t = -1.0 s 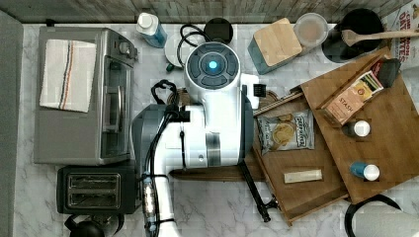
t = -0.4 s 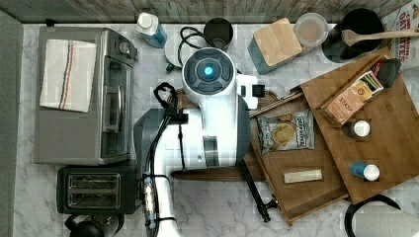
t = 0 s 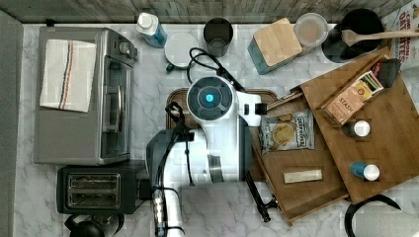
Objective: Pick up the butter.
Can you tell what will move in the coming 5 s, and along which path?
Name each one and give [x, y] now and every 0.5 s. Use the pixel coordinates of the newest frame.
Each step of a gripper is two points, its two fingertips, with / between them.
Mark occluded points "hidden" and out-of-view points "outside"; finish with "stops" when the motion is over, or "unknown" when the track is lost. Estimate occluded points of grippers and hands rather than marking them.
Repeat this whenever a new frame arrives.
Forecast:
gripper: [225, 119]/[221, 114] [251, 141]/[247, 136] [296, 142]/[294, 136] [312, 159]/[308, 138] [310, 171]/[305, 141] [322, 177]/[320, 148] [311, 185]/[310, 157] [309, 186]/[308, 159] [308, 188]/[307, 161] [305, 187]/[304, 162] [306, 179]/[306, 168]

